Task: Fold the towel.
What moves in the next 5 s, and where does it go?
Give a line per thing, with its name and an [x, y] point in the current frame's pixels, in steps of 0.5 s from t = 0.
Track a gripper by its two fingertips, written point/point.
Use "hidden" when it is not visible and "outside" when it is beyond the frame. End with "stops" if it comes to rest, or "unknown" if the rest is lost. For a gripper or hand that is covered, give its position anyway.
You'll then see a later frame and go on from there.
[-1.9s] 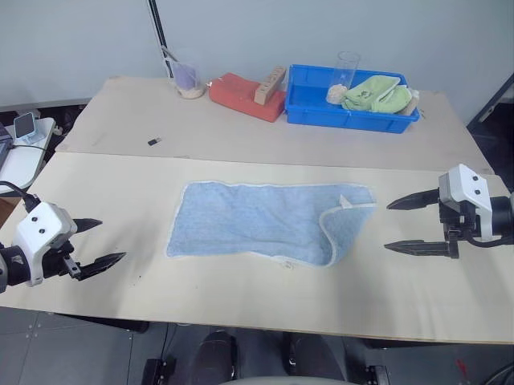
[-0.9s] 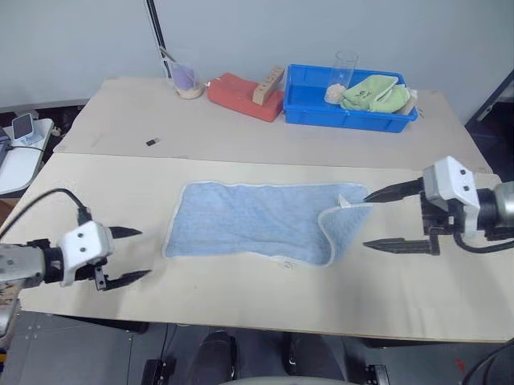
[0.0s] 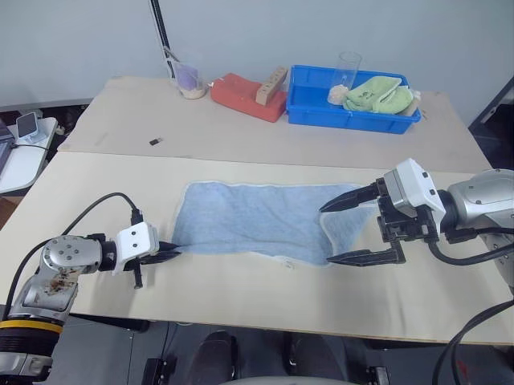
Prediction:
light blue towel: [267, 221] [267, 221] [267, 221] [267, 221] [270, 224] [277, 229] [276, 230] [276, 230] [279, 229] [288, 213] [285, 110]
left gripper: [179, 246]/[181, 253] [177, 245]/[179, 251] [177, 245]/[179, 251] [177, 245]/[179, 250] [175, 243]/[177, 248] [170, 238]/[172, 243] [174, 245]/[176, 250] [175, 245]/[177, 251] [173, 244]/[175, 249] [170, 191]/[172, 195] [157, 75]/[159, 79]
right gripper: [319, 210]/[326, 259] [327, 192]/[322, 228] [328, 203]/[324, 225] [328, 213]/[325, 223] [338, 221]/[335, 227] [352, 231]/[349, 240] [340, 215]/[341, 241] [342, 232]/[341, 240] [353, 229]/[352, 233] [370, 171]/[370, 175] [417, 57]/[418, 62]

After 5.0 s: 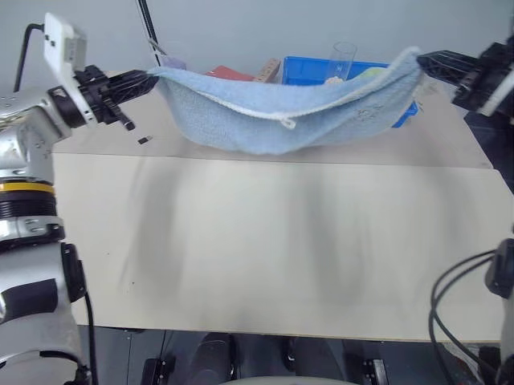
light blue towel: [285, 110] [278, 203] [277, 234] [282, 226] [283, 225] [283, 225] [283, 225] [283, 225] [279, 224] [308, 227] [289, 225]
left gripper: [157, 75]/[159, 79] [158, 202]/[160, 208] [162, 238]/[165, 244] [178, 204]/[183, 209] [185, 192]/[190, 200] [172, 165]/[188, 191] [186, 202]/[192, 237] [218, 213]/[220, 253] [219, 209]/[223, 249] [222, 206]/[226, 247] [227, 208]/[230, 250]
right gripper: [417, 57]/[418, 62] [400, 206]/[400, 210] [392, 252]/[391, 255] [385, 222]/[384, 224] [388, 216]/[385, 218] [412, 191]/[383, 209] [410, 220]/[382, 233] [403, 251]/[373, 253] [381, 245]/[372, 244] [411, 224]/[407, 225] [320, 225]/[316, 228]

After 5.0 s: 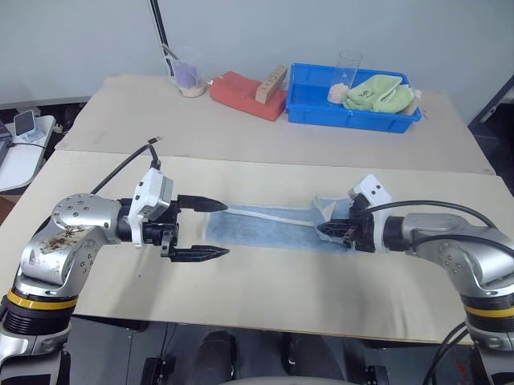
light blue towel: [289, 225] [286, 226] [288, 226] [289, 226] [298, 226] [310, 227] [321, 227] [320, 230] [320, 230] [316, 232] [329, 192]
left gripper: [227, 208]/[230, 250] [208, 210]/[222, 243] [194, 231]/[217, 235] [211, 236]/[230, 226] [252, 234]/[259, 232] [292, 234]/[299, 240] [333, 234]/[339, 247] [333, 208]/[341, 248] [247, 196]/[249, 240] [243, 199]/[245, 248] [233, 186]/[239, 234]
right gripper: [320, 225]/[316, 228] [309, 221]/[298, 240] [297, 203]/[292, 232] [296, 203]/[298, 236] [316, 209]/[317, 242] [350, 217]/[346, 250] [383, 225]/[374, 258] [391, 208]/[377, 237] [360, 191]/[336, 210] [331, 218]/[322, 224] [345, 180]/[341, 179]

